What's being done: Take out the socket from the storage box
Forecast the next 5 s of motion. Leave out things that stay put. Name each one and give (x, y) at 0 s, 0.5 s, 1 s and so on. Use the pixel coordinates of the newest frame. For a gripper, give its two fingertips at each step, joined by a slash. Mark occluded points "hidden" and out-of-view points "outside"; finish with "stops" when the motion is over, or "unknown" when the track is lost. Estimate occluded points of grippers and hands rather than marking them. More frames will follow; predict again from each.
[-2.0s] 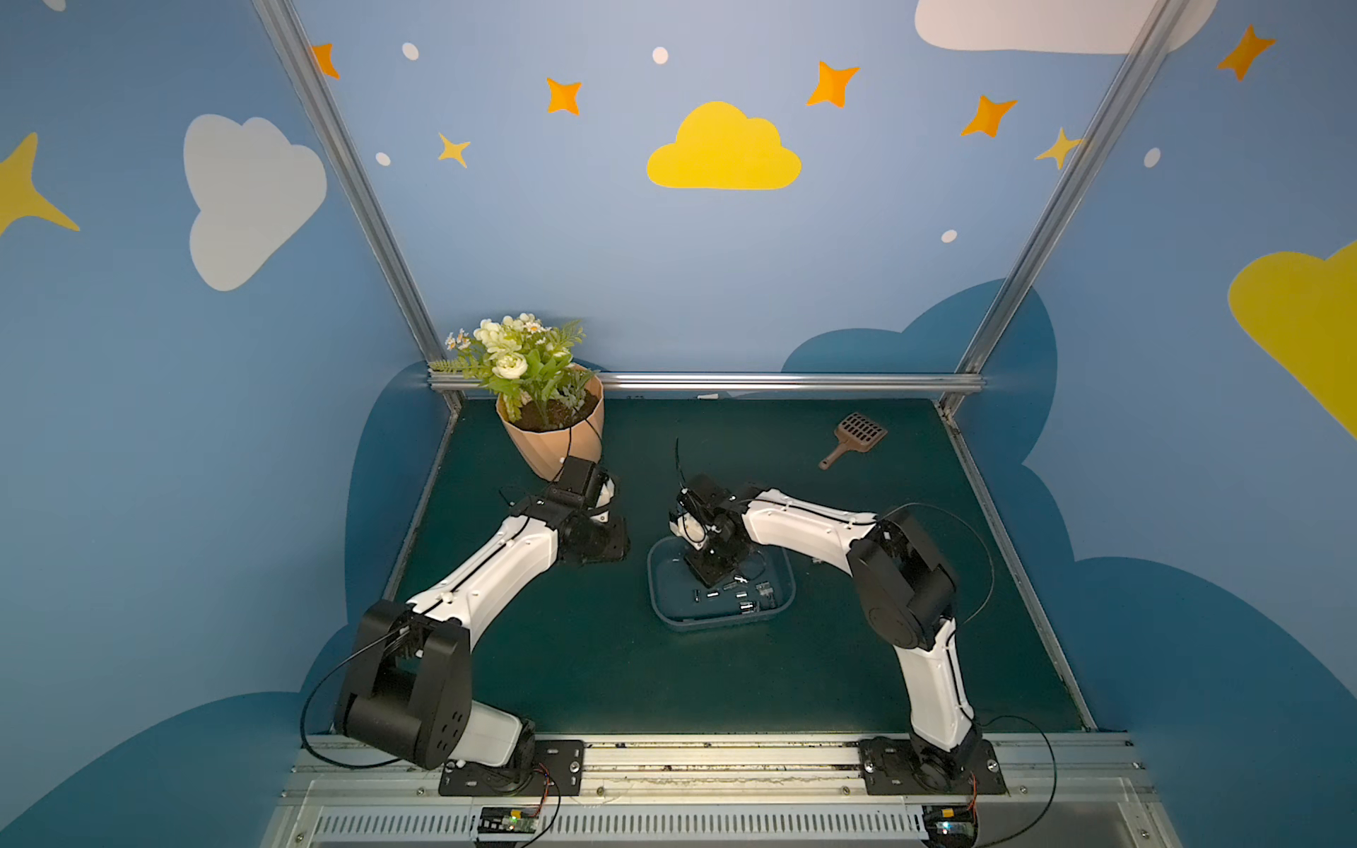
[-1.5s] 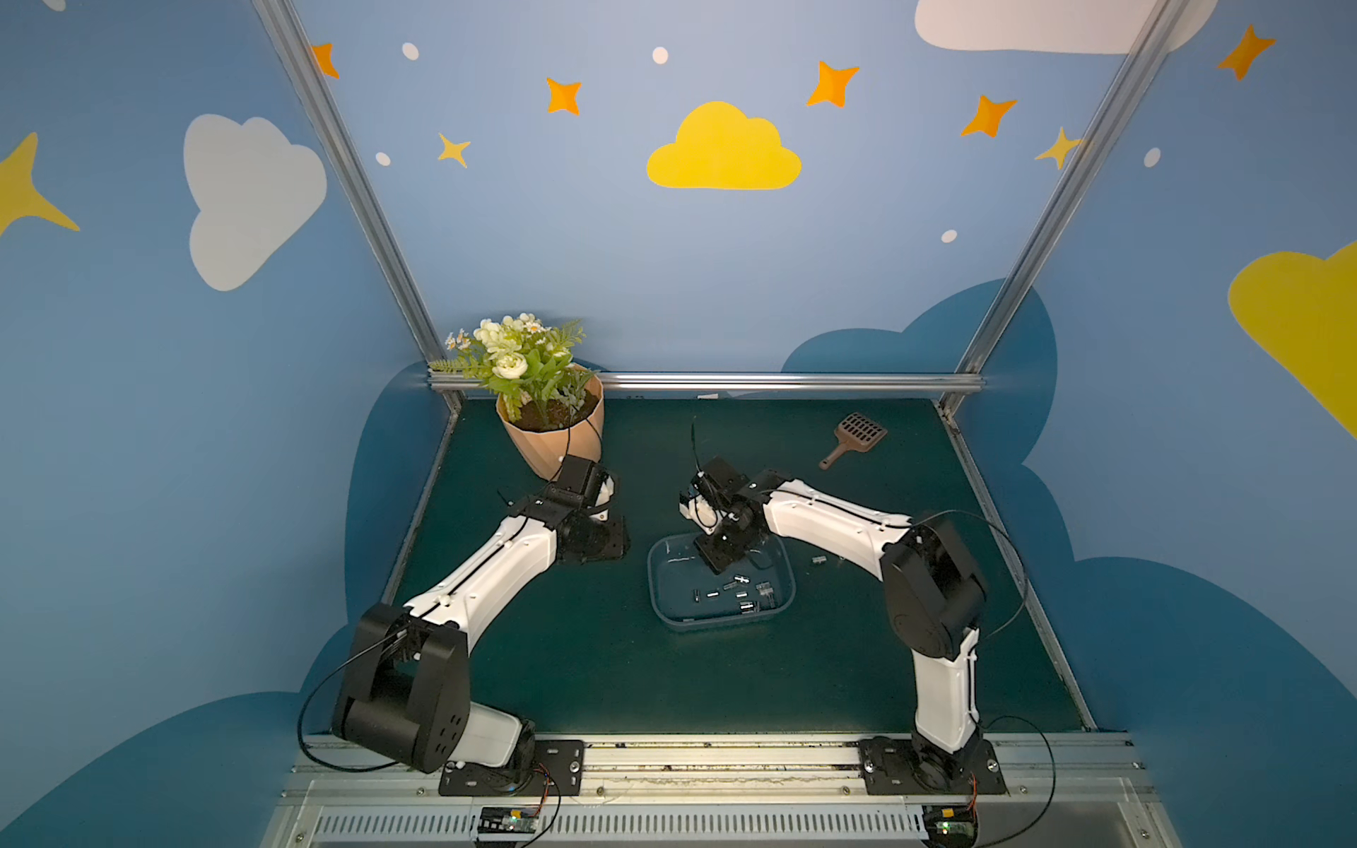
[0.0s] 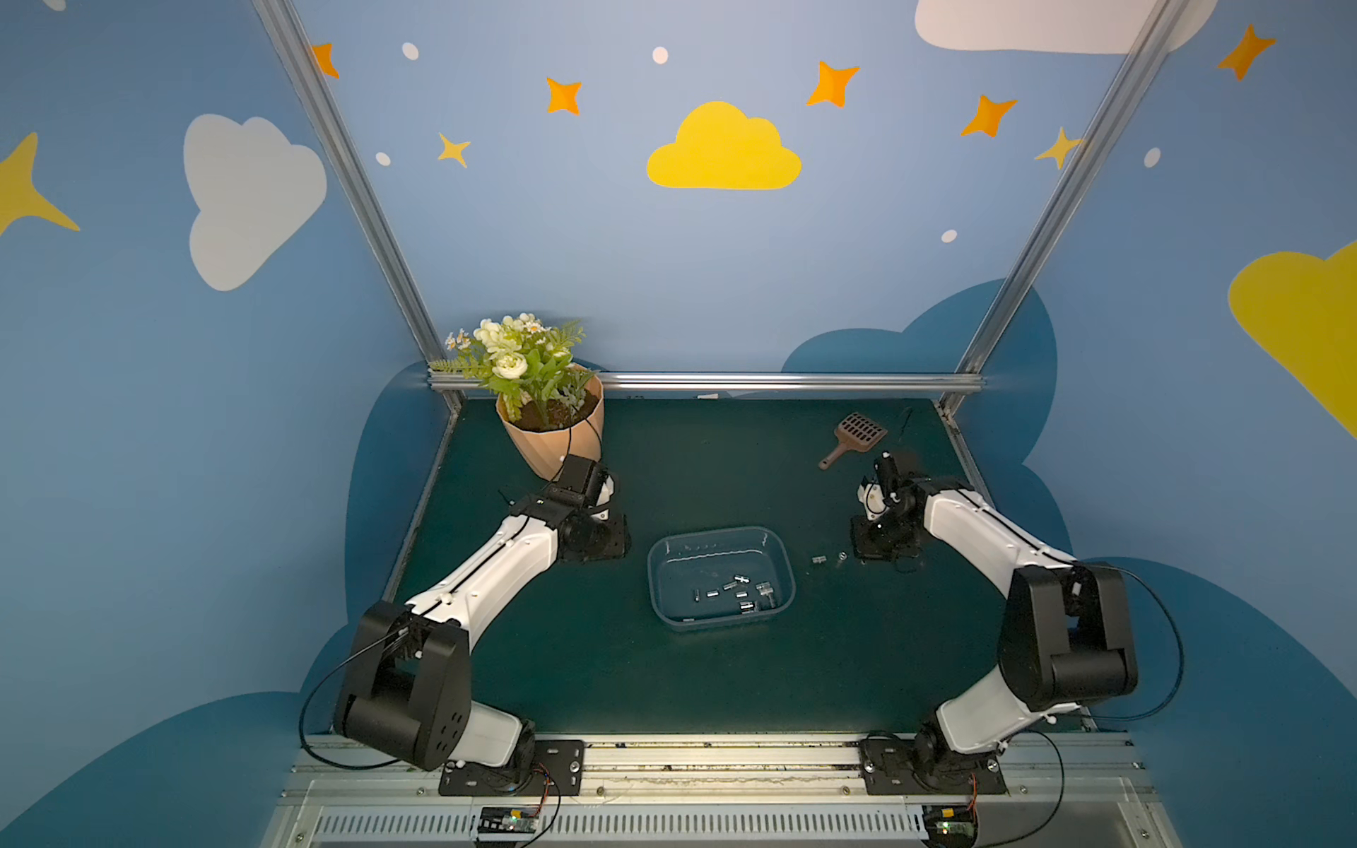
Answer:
left gripper: (621, 555)/(628, 543) (621, 555)/(628, 543) (621, 555)/(628, 543) (621, 555)/(628, 543) (624, 555)/(631, 542) (639, 550)/(646, 535) (687, 578)/(698, 565) (719, 595)/(732, 582) (734, 596)/(747, 585) stops
right gripper: (863, 562)/(857, 558) (861, 577)/(855, 575) (861, 577)/(853, 575) (863, 572)/(850, 569) (861, 559)/(849, 555) (854, 544)/(841, 539) (846, 542)/(833, 536) (841, 544)/(828, 538) stops

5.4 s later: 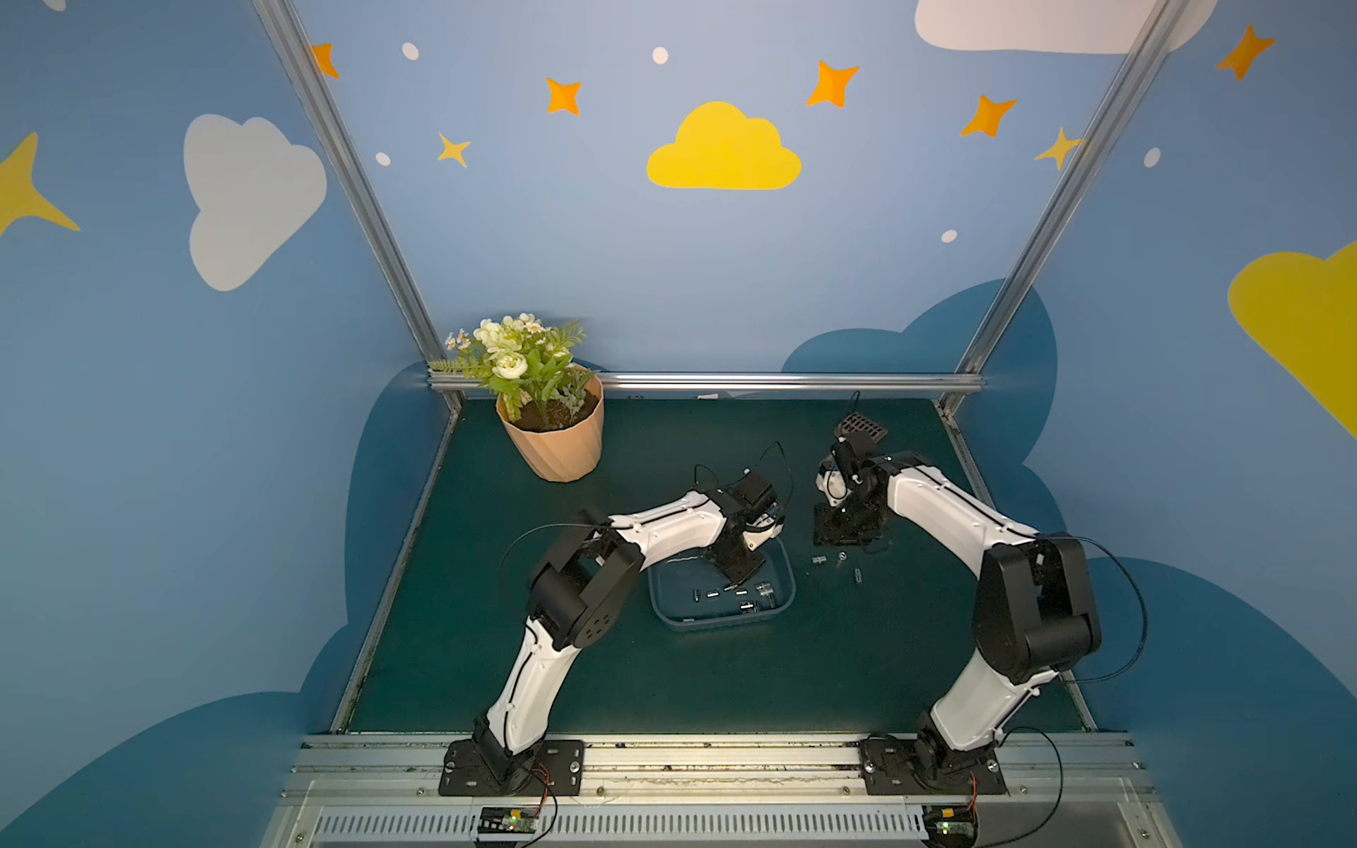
left gripper: (738, 583)/(749, 577) (738, 583)/(747, 577) (740, 583)/(746, 578) (702, 560)/(709, 556) (655, 532)/(662, 528) (635, 544)/(641, 541) (619, 553)/(626, 551) (617, 552)/(631, 549) (621, 550)/(636, 545) (633, 573)/(645, 565) (642, 585)/(653, 575)
right gripper: (829, 547)/(816, 541) (829, 547)/(816, 541) (829, 547)/(816, 541) (826, 548)/(814, 542) (823, 549)/(810, 543) (823, 551)/(810, 545) (823, 553)/(810, 547) (822, 551)/(810, 545) (818, 553)/(806, 546) (806, 563)/(795, 555) (793, 570)/(782, 562)

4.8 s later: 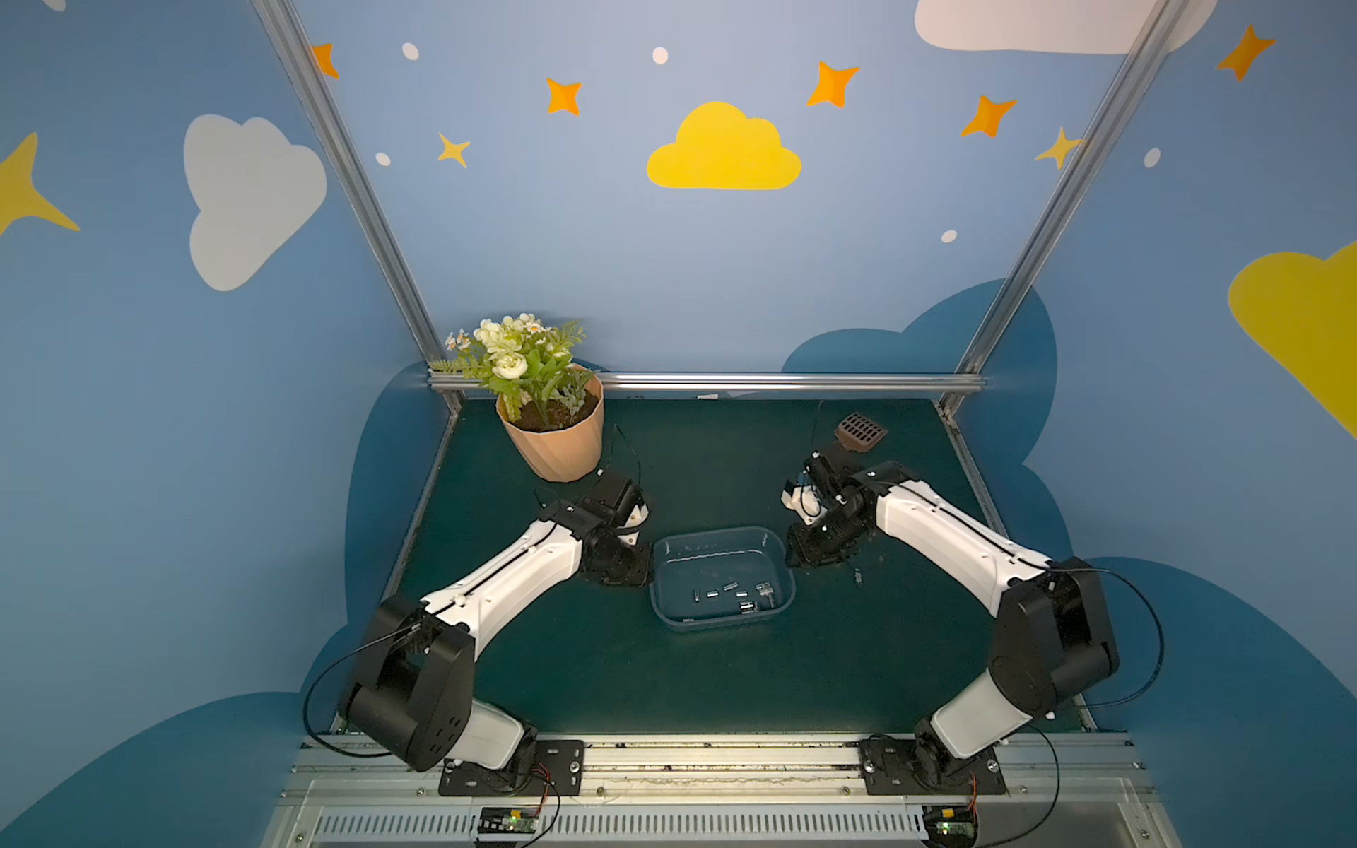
left gripper: (640, 587)/(651, 577) (640, 565)/(651, 554) (629, 532)/(640, 522) (615, 515)/(624, 502) stops
right gripper: (799, 568)/(789, 560) (773, 583)/(762, 575) (745, 590)/(735, 582) (736, 583)/(724, 575) (731, 586)/(718, 577) (732, 591)/(720, 584) (736, 595)/(723, 590) stops

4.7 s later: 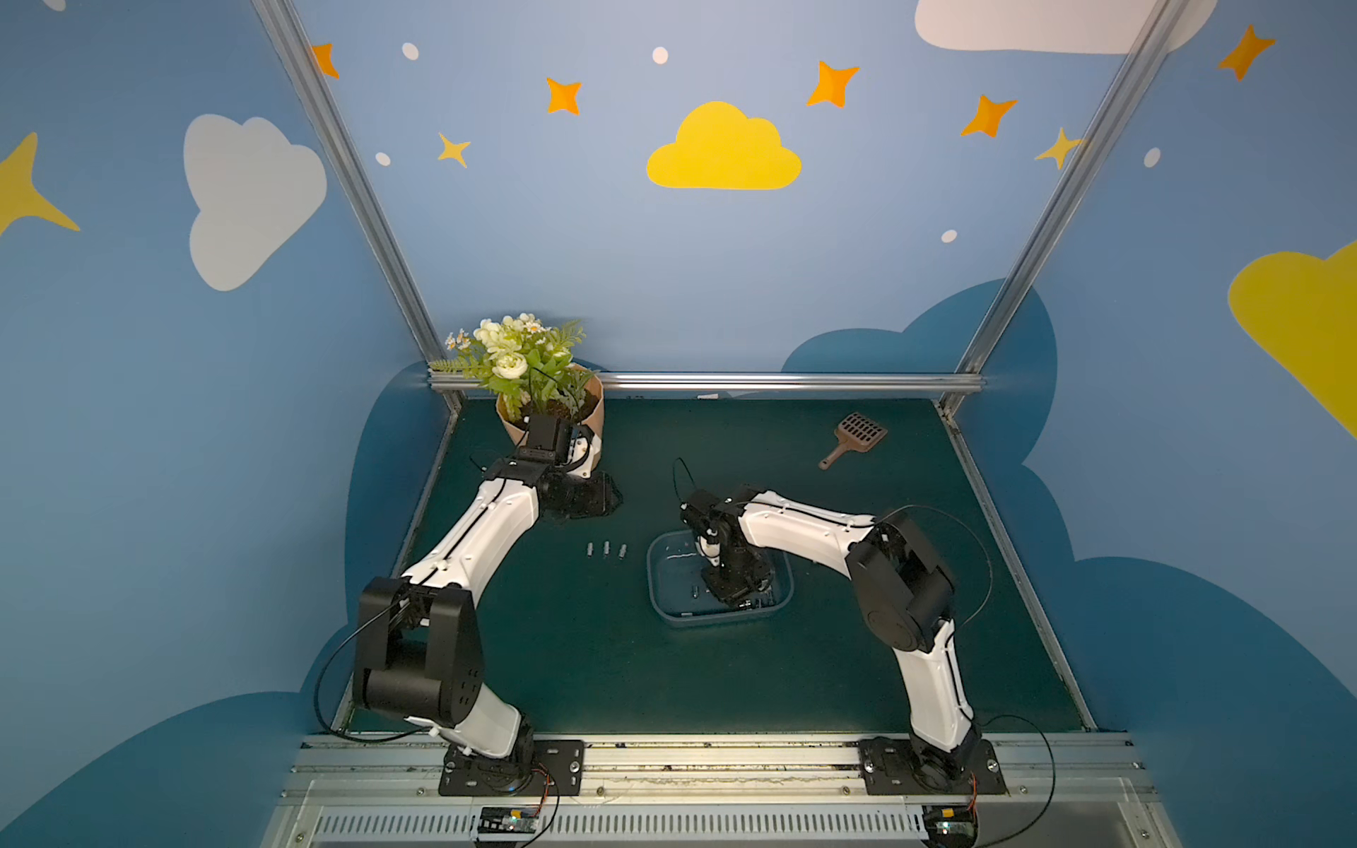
right gripper: (740, 606)/(729, 602) (736, 602)/(725, 598) (734, 594)/(723, 589) (734, 587)/(723, 583) (731, 585)/(720, 579) (729, 583)/(719, 577) (733, 585)/(722, 579) (742, 589)/(730, 585) (751, 593)/(738, 590) (753, 589)/(740, 586) (753, 583)/(740, 579)

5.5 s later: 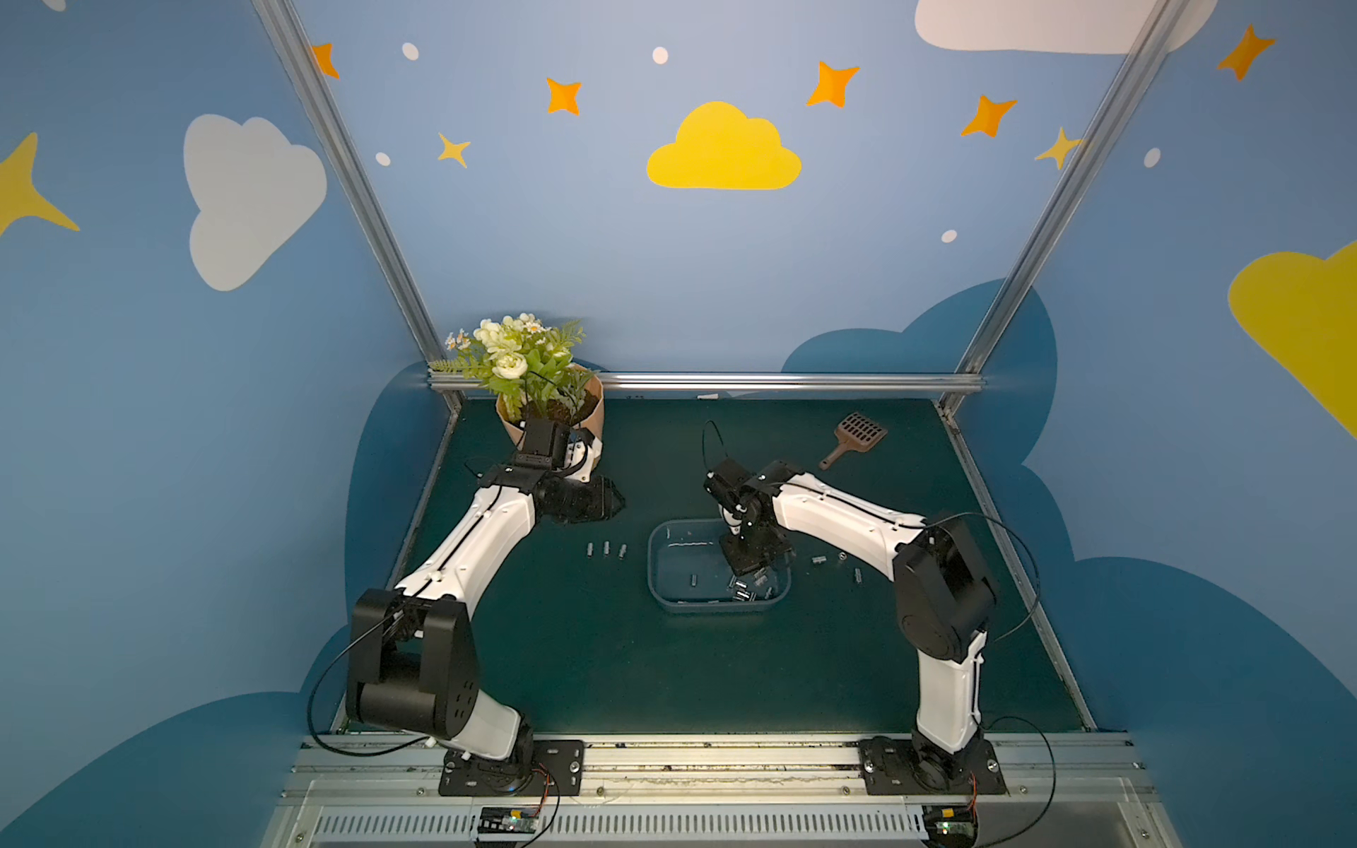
left gripper: (617, 515)/(625, 502) (663, 538)/(673, 525) (678, 556)/(690, 548) (685, 573)/(700, 570) (688, 577)/(701, 575) (689, 579)/(700, 576) (689, 572)/(700, 569) (689, 563)/(701, 560) (689, 556)/(701, 555) (686, 562)/(699, 561) (680, 569)/(694, 569)
right gripper: (753, 577)/(740, 572) (765, 534)/(752, 528) (785, 531)/(773, 524) (808, 537)/(795, 529) (814, 539)/(801, 532) (816, 540)/(803, 534) (817, 541)/(804, 535) (818, 542)/(805, 536) (818, 545)/(805, 538) (814, 555)/(801, 549) (803, 563)/(790, 557)

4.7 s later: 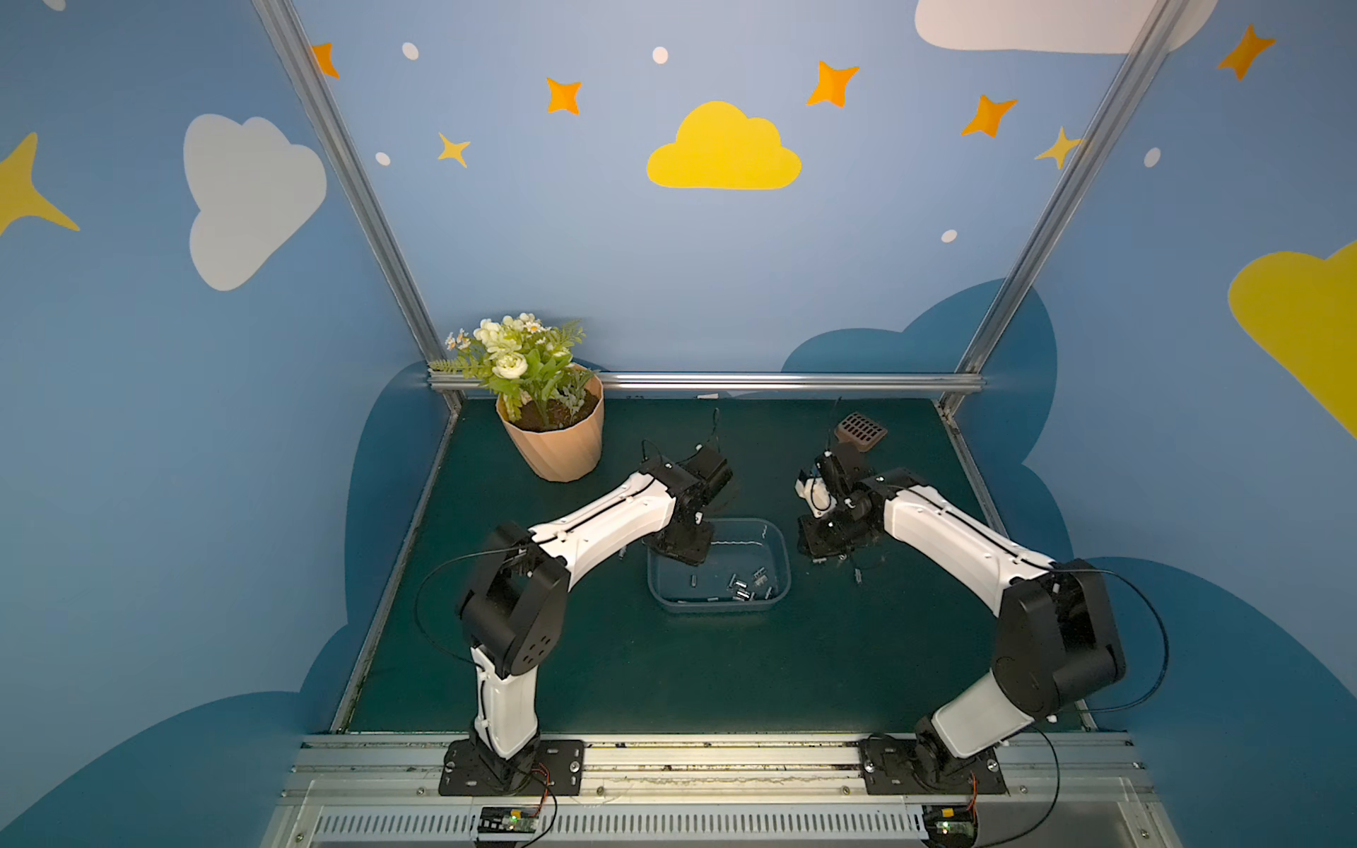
left gripper: (685, 564)/(698, 564) (676, 572)/(691, 572) (670, 568)/(685, 570) (661, 570)/(675, 572) (649, 546)/(664, 548) (650, 538)/(665, 541) stops
right gripper: (812, 560)/(799, 553) (797, 566)/(784, 560) (791, 575)/(778, 570) (789, 563)/(778, 561) (795, 571)/(786, 569) (801, 571)/(792, 569) (802, 570)/(790, 568) (800, 567)/(784, 563) (783, 566)/(768, 560) (765, 576)/(751, 569) (759, 587)/(746, 579)

